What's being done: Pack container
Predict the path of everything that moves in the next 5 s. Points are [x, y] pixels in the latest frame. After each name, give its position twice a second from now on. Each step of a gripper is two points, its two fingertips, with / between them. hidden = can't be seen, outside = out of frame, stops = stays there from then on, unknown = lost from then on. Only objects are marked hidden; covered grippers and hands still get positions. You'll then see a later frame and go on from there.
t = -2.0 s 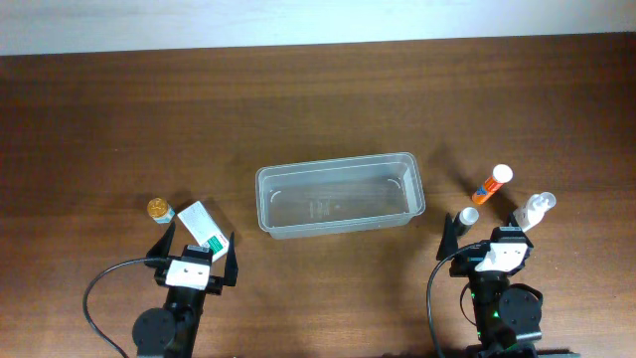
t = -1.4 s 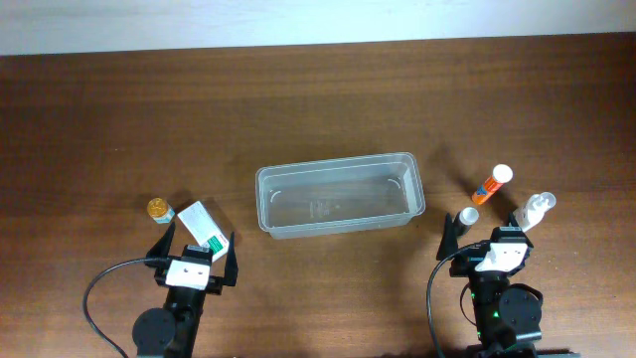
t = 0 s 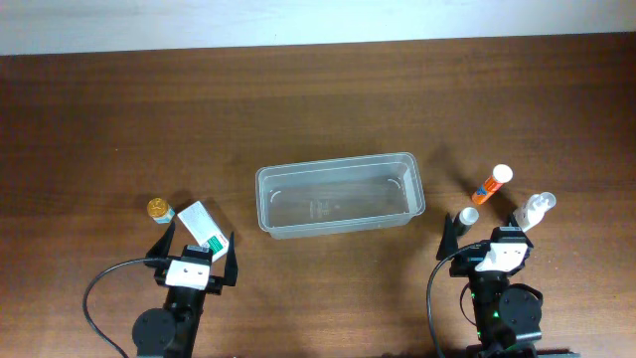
dark bottle with white cap: [462, 223] [462, 223] [462, 223] [462, 223] [462, 223] [462, 223] [459, 217] [442, 191] [418, 182] [388, 186] [365, 189]
robot's left gripper: [176, 223]/[231, 233] [169, 223]/[224, 228] [155, 195]/[213, 196] [195, 198]/[243, 201] [200, 198]/[247, 202] stops
robot's right gripper: [449, 216]/[501, 216] [449, 221]/[500, 222] [461, 188]/[516, 194] [451, 193]/[499, 207] [446, 211]/[489, 226] [453, 217]/[473, 224] [459, 220]/[467, 222] [454, 221]/[461, 222] [407, 179]/[414, 178] [365, 184]/[371, 182] [356, 190]/[377, 184]

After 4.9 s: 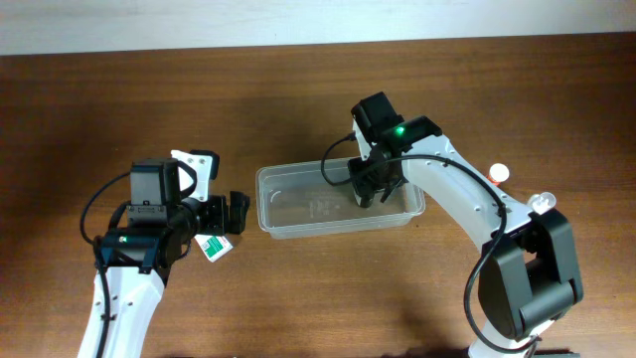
orange tube with white cap: [491, 184] [491, 184] [491, 184] [491, 184] [491, 184] [491, 184] [491, 184] [491, 184] [489, 184] [476, 168] [433, 156]
robot's right gripper: [357, 187]/[374, 183] [367, 177]/[397, 169] [466, 141]/[523, 148] [475, 159]/[525, 170] [467, 171]/[513, 180] [470, 174]/[506, 182] [475, 176]/[502, 182] [480, 178]/[497, 182] [483, 177]/[494, 179] [483, 174]/[489, 176] [435, 156]/[442, 155]

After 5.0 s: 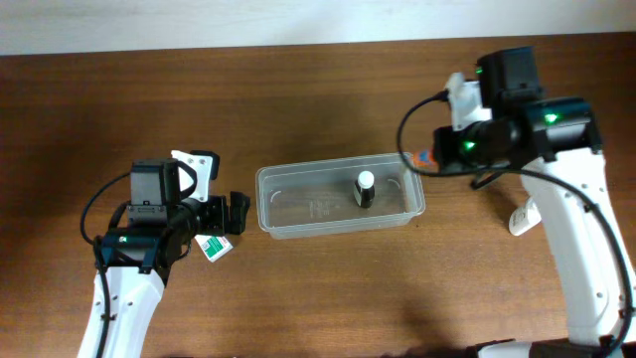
orange tube with white cap: [433, 156] [405, 170] [399, 173] stops
robot's right gripper: [435, 156]/[442, 155] [404, 168]/[410, 167] [396, 171]/[402, 170] [390, 173]/[408, 169] [393, 156]/[413, 151] [469, 118]/[513, 128] [552, 172]/[600, 200] [528, 188]/[576, 218] [515, 195]/[553, 216] [525, 201]/[541, 209] [529, 203]/[537, 207]

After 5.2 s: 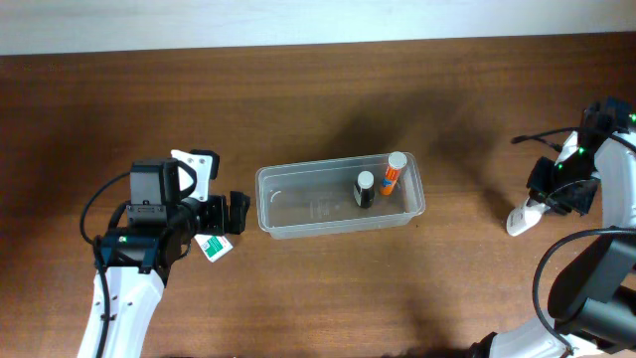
white bottle with clear cap: [529, 214] [505, 183] [458, 186] [416, 191] [409, 196] stops
robot's left gripper: [200, 198]/[247, 201] [200, 198]/[247, 201] [200, 198]/[247, 201] [200, 198]/[247, 201] [200, 198]/[247, 201] [200, 198]/[247, 201] [200, 198]/[247, 201] [189, 211]/[236, 205] [181, 242]/[224, 220] [191, 247]/[227, 226] [201, 241]/[218, 230]
robot's right gripper: [528, 205]/[536, 209] [504, 163]/[512, 164] [437, 169]/[444, 168] [418, 184]/[424, 184] [409, 191]/[415, 190] [399, 196]/[420, 193] [399, 191]/[424, 186] [474, 155]/[526, 166] [468, 163]/[515, 175] stops

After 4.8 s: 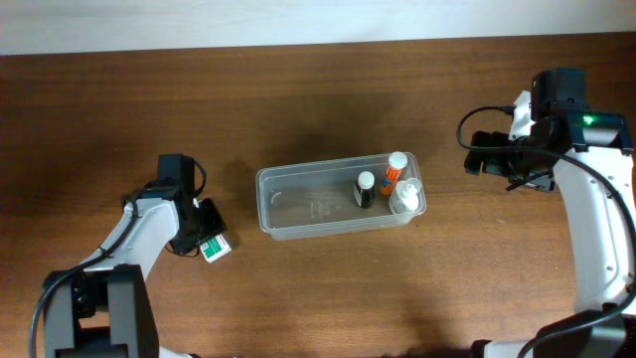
white and green box: [205, 232] [203, 223] [250, 175] [306, 203] [320, 205] [326, 206] stops
small jar with gold lid: hidden hidden hidden [160, 210] [160, 210] [160, 210] [160, 210] [165, 210] [170, 210] [174, 211] hidden
robot's left gripper: [200, 241]/[219, 230] [198, 231]/[215, 221] [242, 168]/[260, 171] [302, 188]/[319, 204] [296, 188]/[316, 209] [156, 170]/[214, 175] [127, 208]/[174, 192] [151, 211]/[180, 200] [167, 215]/[185, 207] [168, 215]/[184, 208] [169, 193]/[188, 187]

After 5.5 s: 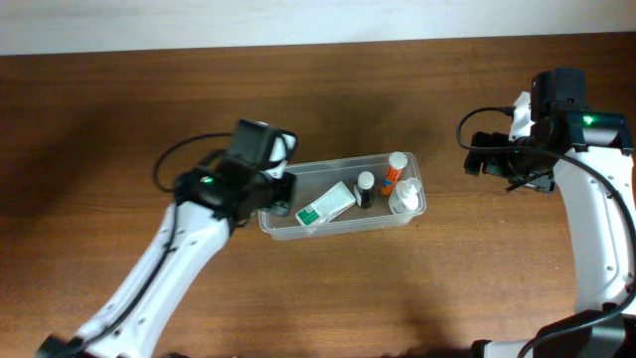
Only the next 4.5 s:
robot's left gripper: [272, 184]/[291, 189] [286, 205]/[303, 210] [280, 185]/[310, 195] [208, 137]/[264, 143] [142, 137]/[196, 127] [133, 158]/[190, 148] [124, 236]/[188, 229] [125, 261]/[189, 254] [136, 286]/[197, 279] [137, 286]/[197, 280]
robot's right gripper: [467, 165]/[515, 177] [467, 165]/[515, 177] [467, 165]/[515, 177] [466, 158]/[515, 168] [443, 118]/[493, 116] [445, 148]/[496, 146] [470, 209]/[528, 207] [464, 248]/[519, 247] [463, 250]/[518, 249] [452, 236]/[505, 233]

